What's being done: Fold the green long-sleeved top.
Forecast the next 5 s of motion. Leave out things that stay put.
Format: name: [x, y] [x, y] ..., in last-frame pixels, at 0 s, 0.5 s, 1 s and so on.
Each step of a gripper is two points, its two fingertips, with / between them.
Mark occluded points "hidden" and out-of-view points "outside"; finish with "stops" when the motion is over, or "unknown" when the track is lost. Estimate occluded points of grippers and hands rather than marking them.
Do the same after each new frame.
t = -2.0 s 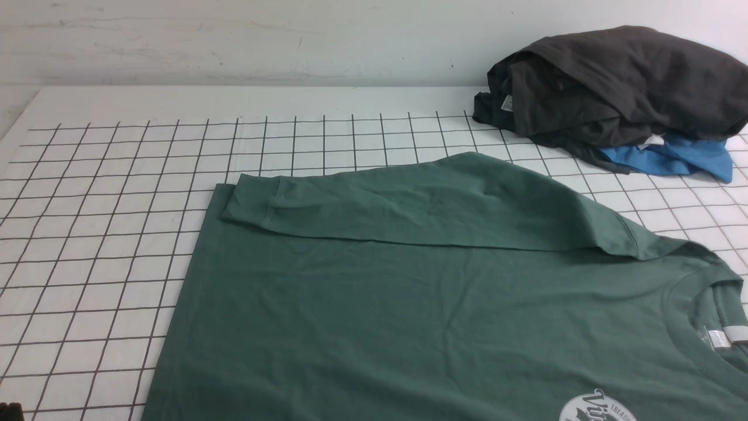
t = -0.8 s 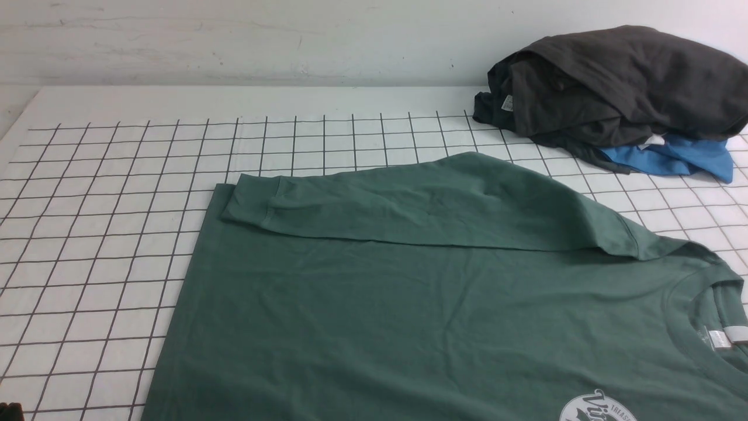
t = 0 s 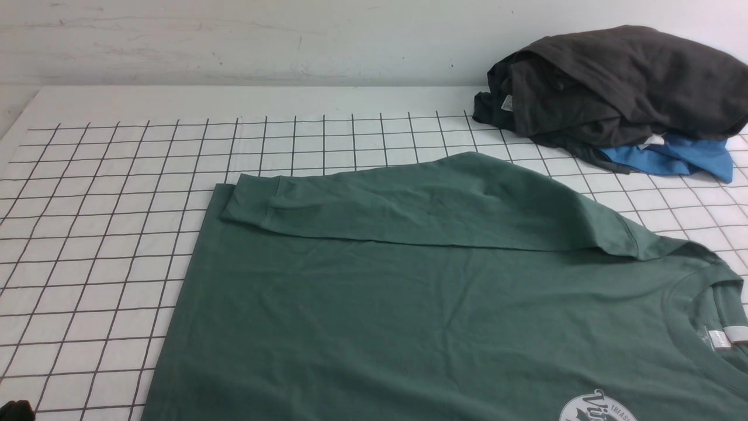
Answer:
robot's left gripper: [20, 415]/[20, 415] [56, 388]/[56, 388] [6, 329]/[6, 329] [86, 386]/[92, 390] outside outside outside [187, 256]/[189, 257] [189, 285]/[196, 288] [184, 196]/[228, 205] [236, 200]/[265, 203]
robot's right gripper: outside outside outside outside [688, 379]/[688, 379] [685, 375]/[685, 375] [685, 375]/[685, 375] [725, 363]/[725, 363] [729, 358]/[729, 358] [673, 274]/[673, 274] [631, 245]/[631, 245]

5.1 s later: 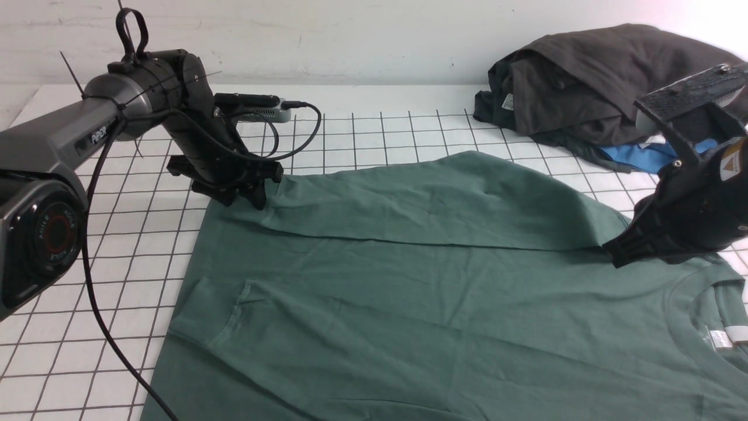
robot's left gripper: [239, 201]/[264, 203] [239, 189]/[240, 189] [189, 281]/[191, 281] [170, 397]/[175, 398] [152, 401]/outside outside outside outside outside outside outside
robot's right gripper: [632, 246]/[632, 246] [634, 245]/[634, 245] [664, 254]/[664, 254] [618, 346]/[618, 346] outside outside outside outside outside outside outside

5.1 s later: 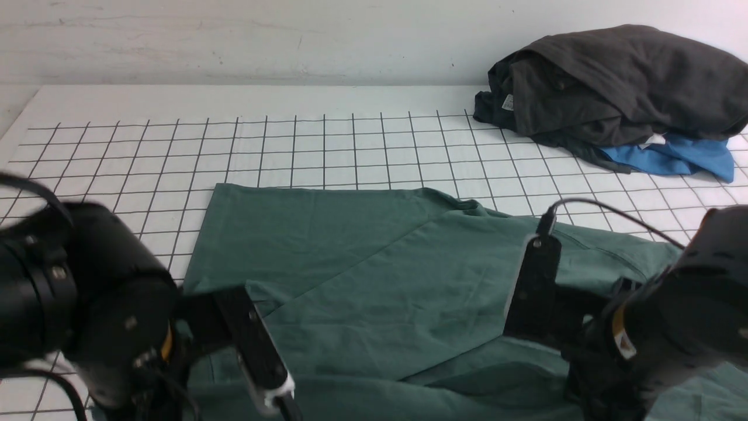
green long-sleeved top: [435, 318] [424, 298] [420, 274] [417, 264] [418, 268] [418, 268] [417, 269] [417, 269] [445, 253] [450, 242] [382, 264]
robot's left gripper: [150, 413]/[151, 415] [181, 239]/[182, 241] [192, 192]/[193, 193] [201, 194]/[205, 198] [184, 136]/[216, 158] [253, 149]/[254, 150] [272, 152]/[272, 152] [272, 152]/[272, 152] [233, 110]/[233, 110] outside outside
robot's right gripper: [579, 399]/[580, 396] [543, 235]/[544, 234] [515, 184]/[515, 183] [488, 182]/[490, 178] [541, 121]/[573, 101] [672, 204]/[713, 199] [709, 274]/outside [691, 285]/[725, 285] outside [474, 95]/[480, 92] [273, 224]/[281, 222]

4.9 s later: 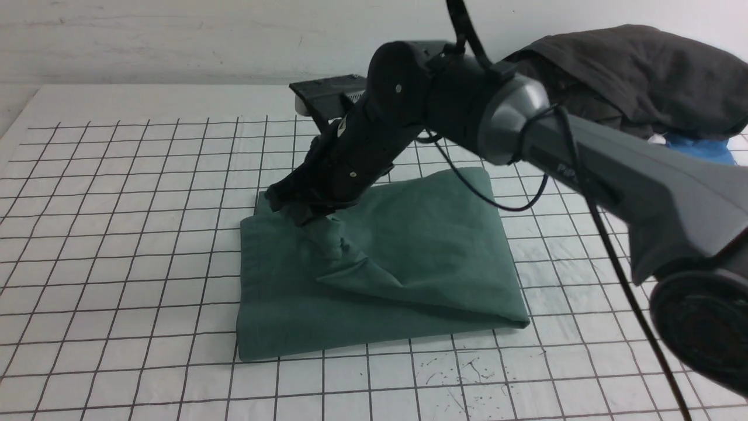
robot's right gripper: [293, 216]/[299, 214] [250, 174]/[295, 167] [461, 104]/[467, 100] [650, 233]/[650, 233] [747, 231]/[747, 231] [738, 222]/[738, 222] outside outside stops

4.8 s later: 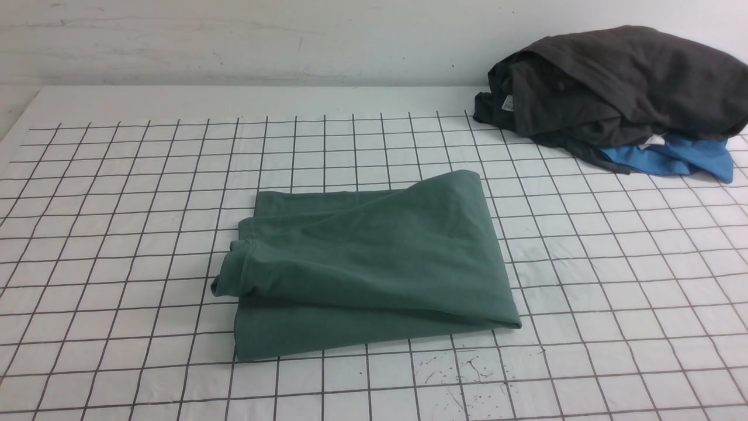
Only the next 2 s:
robot's left gripper: outside [7, 419]/[7, 419] [19, 420]/[19, 420] stops

